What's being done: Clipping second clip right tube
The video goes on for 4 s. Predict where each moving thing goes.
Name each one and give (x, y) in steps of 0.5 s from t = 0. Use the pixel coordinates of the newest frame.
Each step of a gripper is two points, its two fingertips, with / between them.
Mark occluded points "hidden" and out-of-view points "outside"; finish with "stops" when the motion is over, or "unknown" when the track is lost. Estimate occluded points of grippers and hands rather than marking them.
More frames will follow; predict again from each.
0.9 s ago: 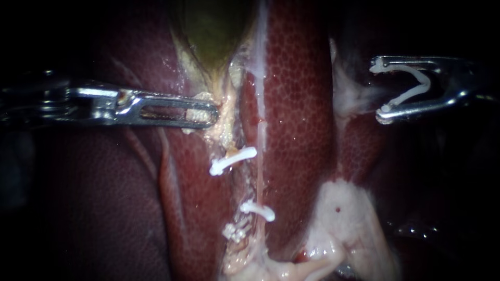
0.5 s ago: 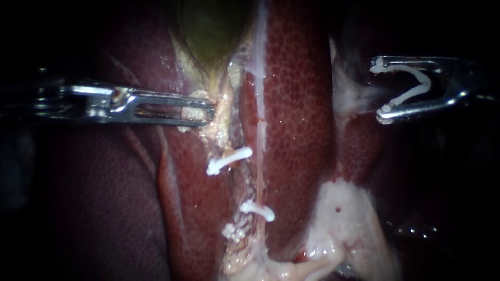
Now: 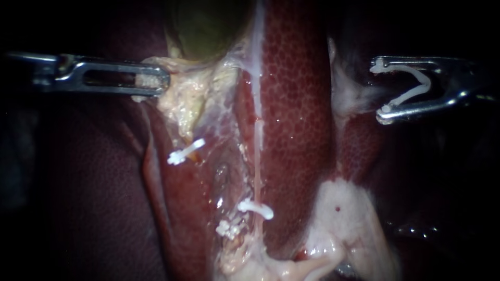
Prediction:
white surgical clip: (404, 87) (402, 89) (370, 117) (319, 165) (295, 183) (283, 187) (264, 197) (253, 205) (249, 205)
gallbladder neck with clipped duct: (183, 98) (173, 94) (173, 94) (173, 94) (173, 95) stops
left gripper: (170, 79)/(167, 84) (157, 73)/(155, 78) (158, 73)/(155, 78) (158, 73)/(155, 79) (158, 74)/(155, 80) (158, 75)/(155, 80) (159, 76)/(156, 81) stops
right gripper: (372, 62)/(378, 119) (370, 63)/(377, 122) (341, 94)/(345, 148) (294, 143)/(298, 194) (273, 164)/(275, 210) (261, 170)/(262, 215) (243, 180)/(246, 222) (233, 191)/(236, 228) (227, 202)/(231, 219)

